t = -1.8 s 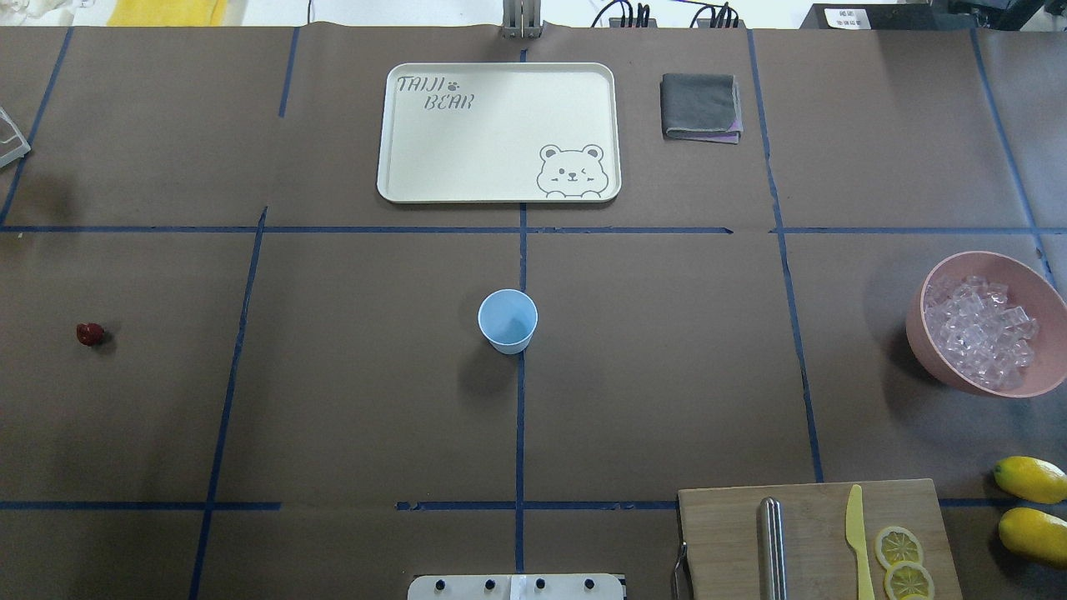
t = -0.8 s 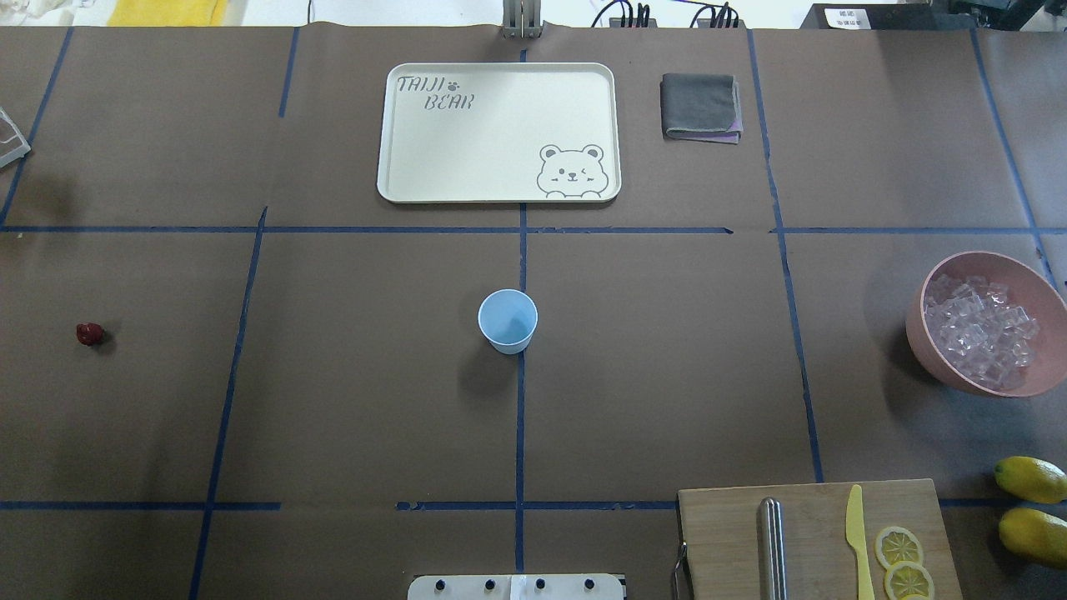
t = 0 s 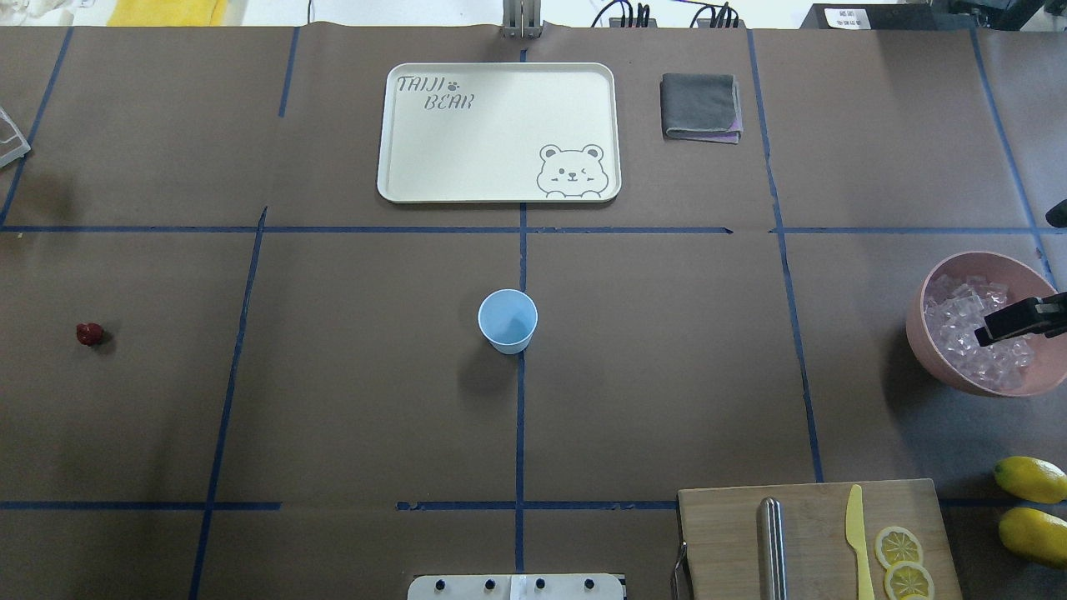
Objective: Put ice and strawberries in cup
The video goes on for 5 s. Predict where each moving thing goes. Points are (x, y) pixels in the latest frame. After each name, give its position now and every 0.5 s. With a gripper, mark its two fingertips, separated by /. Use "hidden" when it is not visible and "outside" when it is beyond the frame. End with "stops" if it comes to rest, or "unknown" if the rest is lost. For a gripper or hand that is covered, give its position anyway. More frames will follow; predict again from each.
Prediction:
clear ice cube: (959, 338) (959, 338) (959, 338) (959, 338) (959, 338) (959, 338) (959, 338) (958, 322) (926, 296) (763, 249) (598, 280)
right gripper: (980, 345)/(975, 332) (958, 345)/(953, 332) (951, 346)/(946, 333) (948, 344)/(943, 332) (947, 342)/(944, 330) (953, 343)/(948, 332) (958, 343)/(953, 333) (958, 328)/(953, 316) (927, 303)/(920, 290) (770, 254)/(753, 244) (605, 283)/(589, 275)

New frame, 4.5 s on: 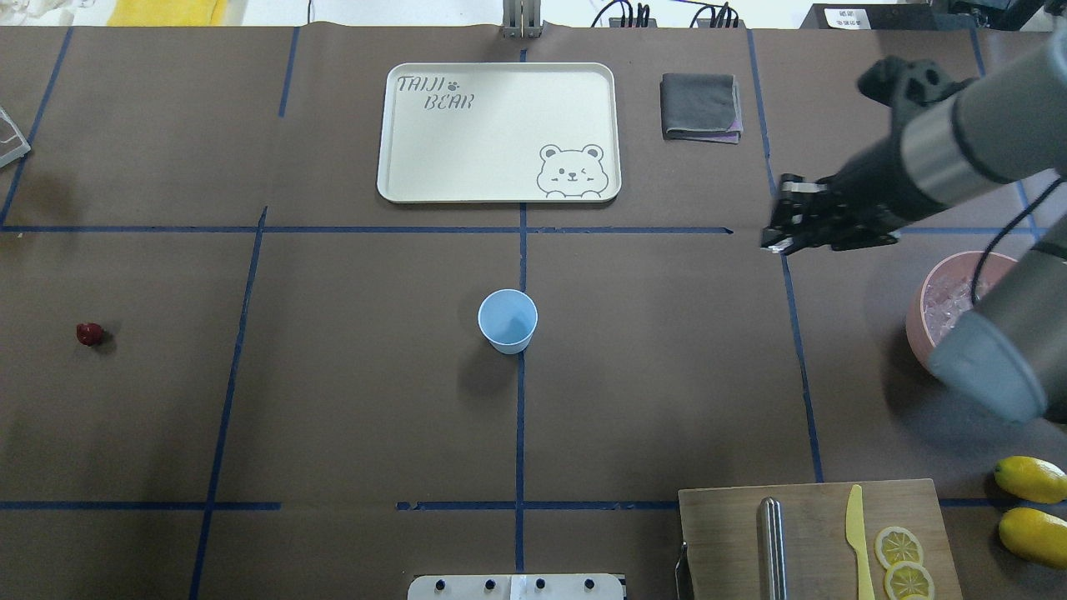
clear ice cube: (775, 247) (610, 278) (499, 298) hidden (502, 313) hidden (514, 327) stops
right gripper: (782, 252)/(765, 242) (618, 281)/(601, 273) (505, 303)/(488, 296) (505, 311)/(490, 304) (511, 319)/(492, 312) (531, 316)/(505, 307) (623, 283)/(598, 276) (845, 273)/(826, 267) (1003, 291)/(997, 277) (1013, 303)/(1006, 291) (1010, 311)/(1003, 299)

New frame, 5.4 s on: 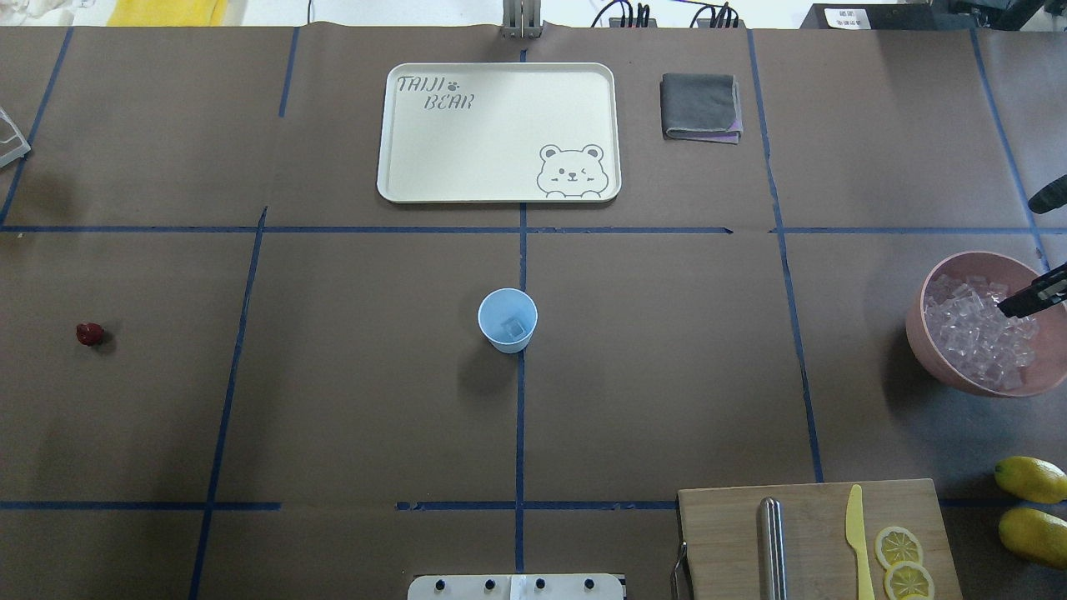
clear ice cube: (1004, 323) (1004, 323) (1004, 323) (1004, 323) (1004, 323) (1007, 304) (913, 275) (747, 270) (577, 306) (506, 313) (503, 320)
right gripper: (1005, 317)/(999, 305) (1003, 324)/(996, 311) (999, 329)/(991, 316) (998, 330)/(991, 318) (1005, 329)/(997, 317) (1009, 310)/(1002, 297) (916, 280)/(906, 269) (753, 273)/(738, 265) (586, 309)/(567, 302) (514, 316)/(497, 308) (513, 316)/(492, 307)

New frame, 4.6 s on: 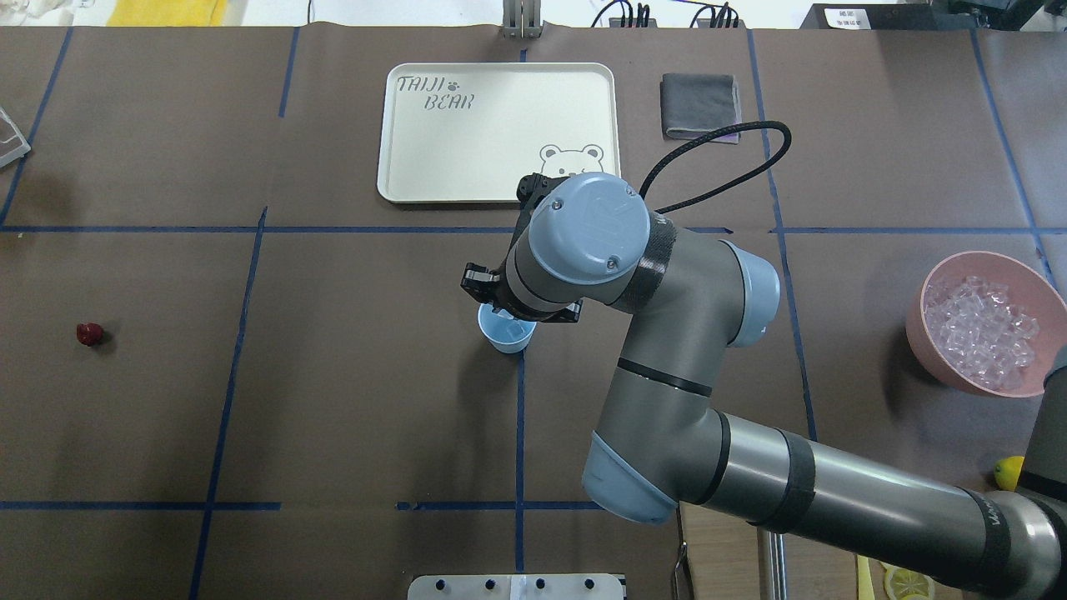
right gripper: (509, 315)/(492, 307) (514, 317)/(492, 307) (567, 303)/(543, 295) (696, 302)/(678, 292) (847, 305)/(834, 293) (958, 307)/(950, 294) (956, 309)/(948, 296) (954, 311)/(946, 298) (953, 316)/(945, 304) stops

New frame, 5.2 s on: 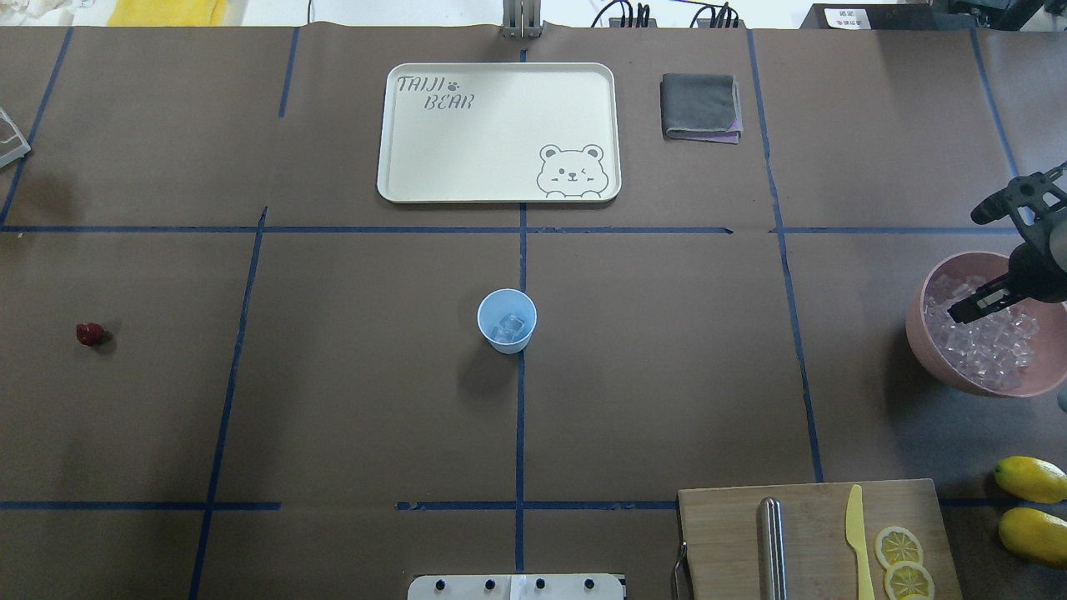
clear ice cube: (962, 317) (962, 315) (955, 306) (834, 268) (676, 270) hidden hidden hidden hidden (507, 327) (507, 327)
right gripper: (957, 323)/(949, 310) (965, 320)/(957, 309) (958, 312)/(948, 300) (841, 274)/(825, 263) (686, 276)/(666, 267) (538, 322)/(520, 315) (507, 329)/(490, 322) (507, 329)/(485, 321) (519, 322)/(492, 312) (595, 287)/(569, 279) (790, 232)/(767, 228)

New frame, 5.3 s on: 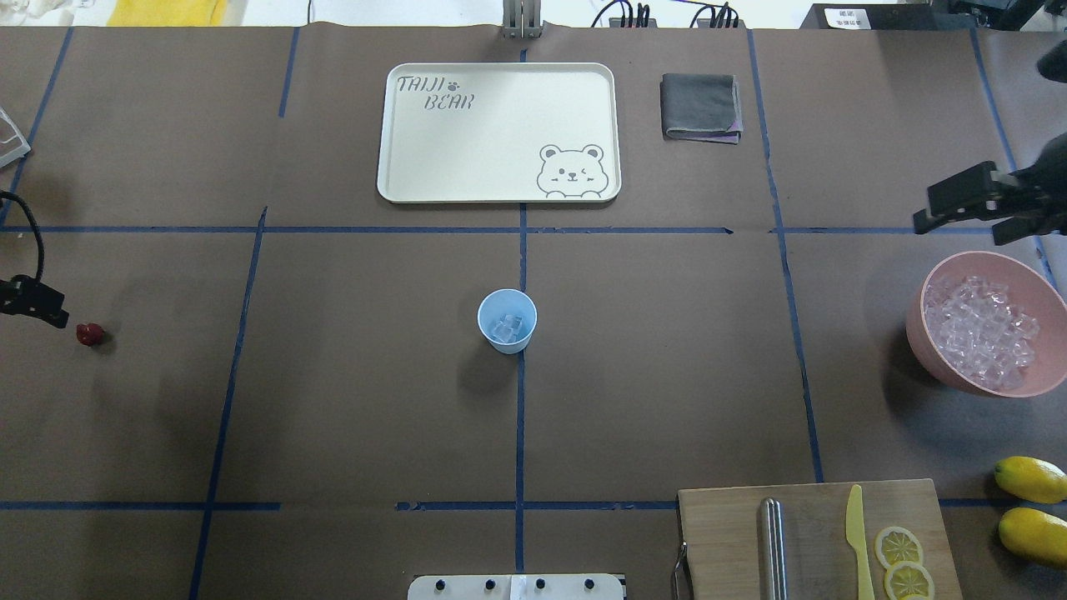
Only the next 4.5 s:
red strawberry: (90, 333) (90, 333) (90, 333) (90, 333) (104, 325) (120, 315) (290, 275) (472, 287) (492, 300) (511, 312)
right gripper: (929, 230)/(914, 220) (988, 239)/(981, 223) stops
left gripper: (62, 327)/(68, 313) (98, 330)/(104, 316) (110, 333)/(116, 319) (115, 335)/(122, 322) (118, 329)/(128, 315) (122, 322)/(135, 308) (289, 281)/(305, 268) (469, 292)/(487, 280) (487, 297)/(508, 287) (505, 302)/(529, 294)

